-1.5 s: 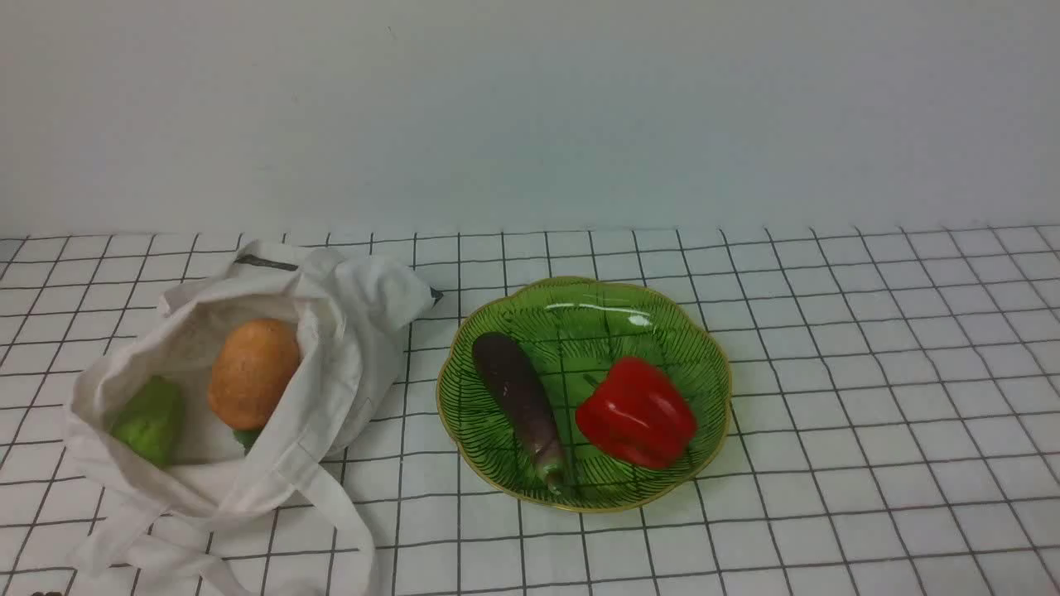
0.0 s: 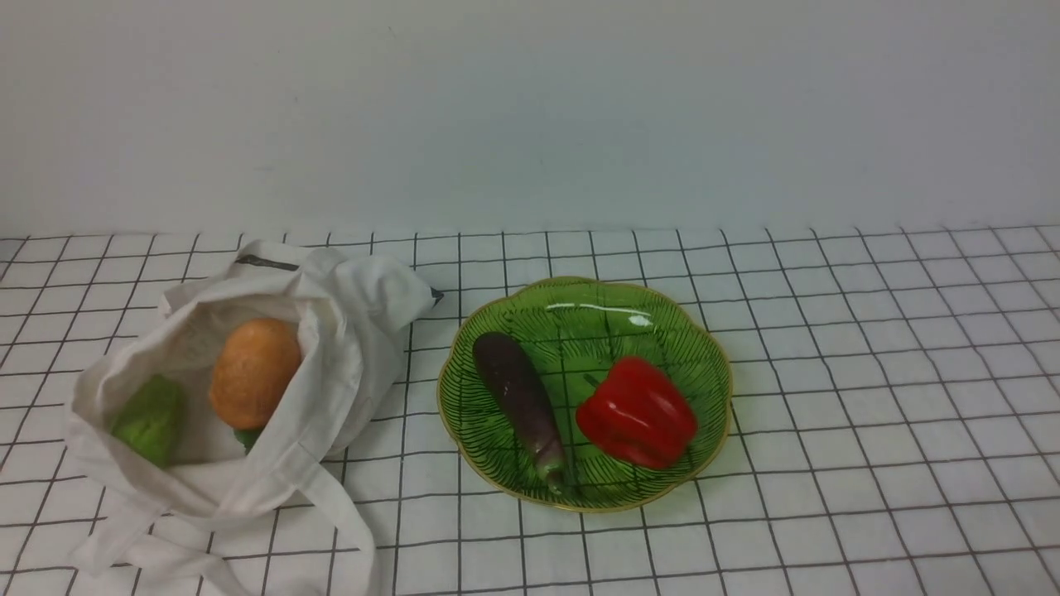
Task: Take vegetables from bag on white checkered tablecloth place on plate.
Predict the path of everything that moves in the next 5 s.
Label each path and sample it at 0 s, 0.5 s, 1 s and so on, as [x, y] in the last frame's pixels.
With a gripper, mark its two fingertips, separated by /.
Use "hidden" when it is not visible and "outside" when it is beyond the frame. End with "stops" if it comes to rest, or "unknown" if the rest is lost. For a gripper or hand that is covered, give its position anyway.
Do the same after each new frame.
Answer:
brown potato: [253, 374] [253, 374] [253, 374] [248, 379] [253, 345] [292, 297] [435, 347] [499, 377] stops
purple eggplant: [522, 406] [522, 406] [522, 406] [522, 406] [522, 406] [522, 406] [524, 406] [543, 395] [555, 384] stops
robot's left gripper: outside [122, 386]/[131, 387] [177, 359]/[261, 370] [209, 352]/[290, 359] [238, 347]/[302, 356] [268, 238]/[340, 235] [449, 323]/[513, 328] [476, 363]/[541, 360] [458, 262]/[539, 269] outside outside

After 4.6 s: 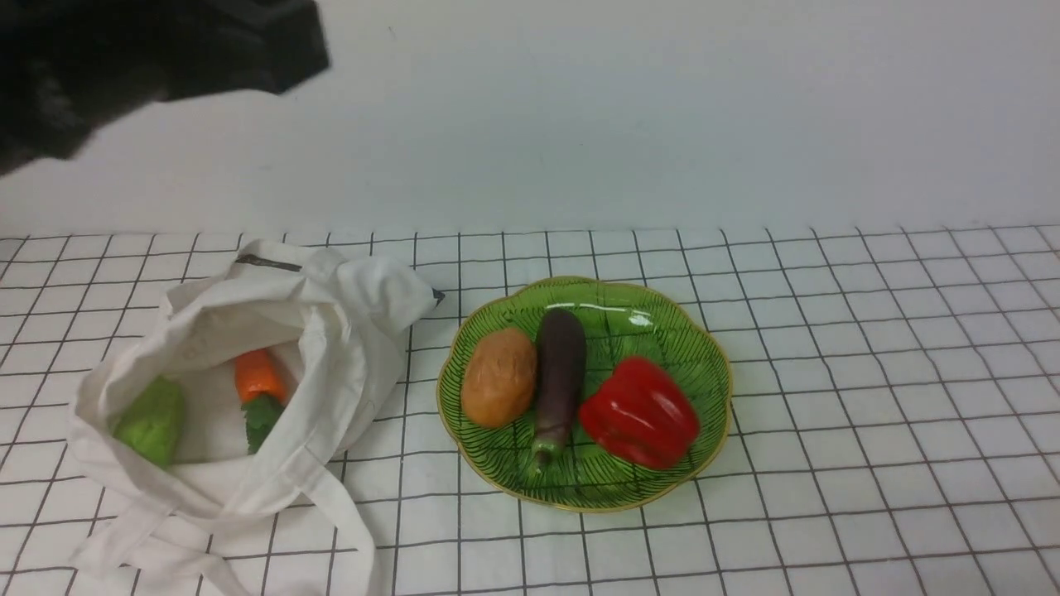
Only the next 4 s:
robot's left gripper: outside [61, 6]/[61, 6] outside outside outside outside outside stops

